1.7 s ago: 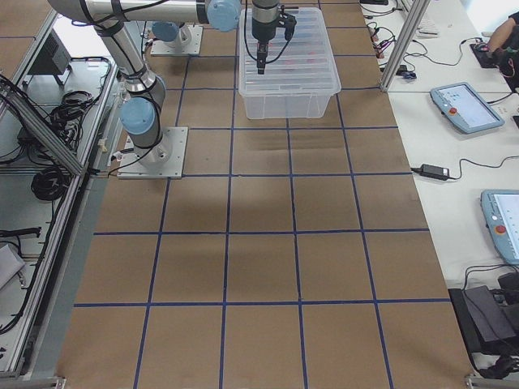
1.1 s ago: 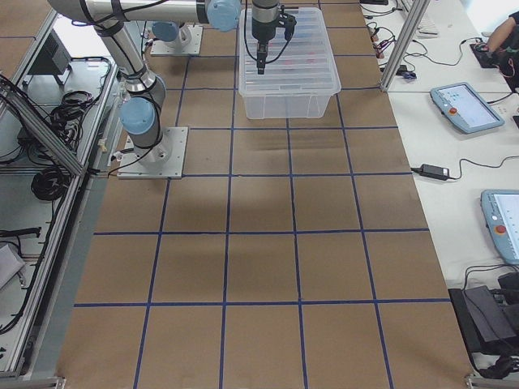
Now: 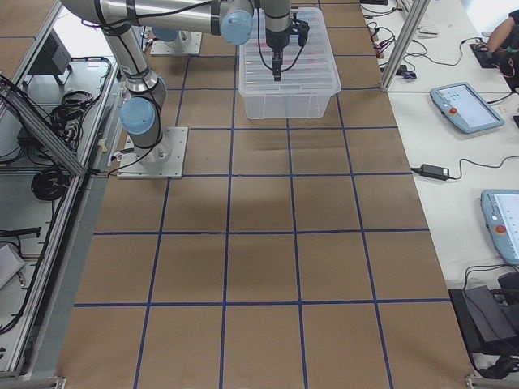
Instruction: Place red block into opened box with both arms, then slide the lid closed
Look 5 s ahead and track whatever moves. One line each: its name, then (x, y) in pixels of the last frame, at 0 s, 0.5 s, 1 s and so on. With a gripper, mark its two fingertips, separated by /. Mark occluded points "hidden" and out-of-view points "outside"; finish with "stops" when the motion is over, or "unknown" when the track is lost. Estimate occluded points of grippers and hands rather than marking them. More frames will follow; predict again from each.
clear plastic box lid: (286, 50) (286, 50) (286, 50) (287, 53) (287, 57) (288, 61) (288, 69) (289, 77) (290, 81) stops
robot's left gripper: outside outside outside outside outside outside outside outside outside outside/(279, 1) (284, 1)/(283, 9)
robot's right gripper: (279, 63)/(277, 80) (279, 78)/(277, 94) (286, 89)/(285, 104) (287, 91)/(286, 107) (288, 94)/(287, 110) (290, 104)/(289, 119) (291, 115)/(291, 131) (290, 125)/(292, 142) (293, 130)/(296, 147) stops

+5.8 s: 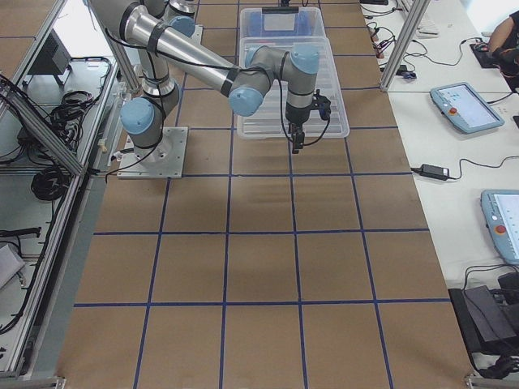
robot's left gripper: (282, 15)/(284, 23) (283, 19)/(284, 24) (285, 14)/(286, 18) outside outside/(288, 3) (290, 25)/(290, 29) (285, 36)/(285, 40) (280, 41)/(280, 45) (284, 34)/(284, 42) (284, 12)/(285, 22) outside
robot's right gripper: (292, 135)/(295, 152) (293, 127)/(296, 145) (287, 109)/(288, 128) (283, 106)/(284, 125) (283, 106)/(283, 126) (285, 106)/(285, 126) (285, 107)/(286, 126) stops

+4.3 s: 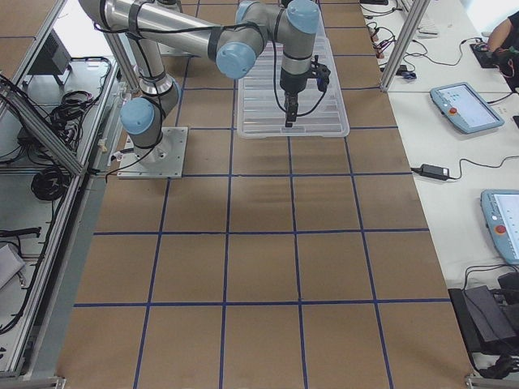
clear plastic box lid: (289, 87) (289, 87) (289, 87) (289, 87) (289, 85) (289, 82) (289, 79) (289, 67) (288, 59) (286, 53) (285, 50)
robot's left gripper: (285, 22)/(285, 32) outside/(285, 7) outside stops
robot's right gripper: (288, 107)/(289, 126) (287, 108)/(288, 127) (288, 118)/(288, 137) (293, 137)/(291, 157) (294, 143)/(292, 163) (294, 139)/(292, 158) (295, 131)/(292, 149) (296, 117)/(292, 133) (294, 101)/(291, 116) (293, 94)/(290, 109) (294, 83)/(292, 99)

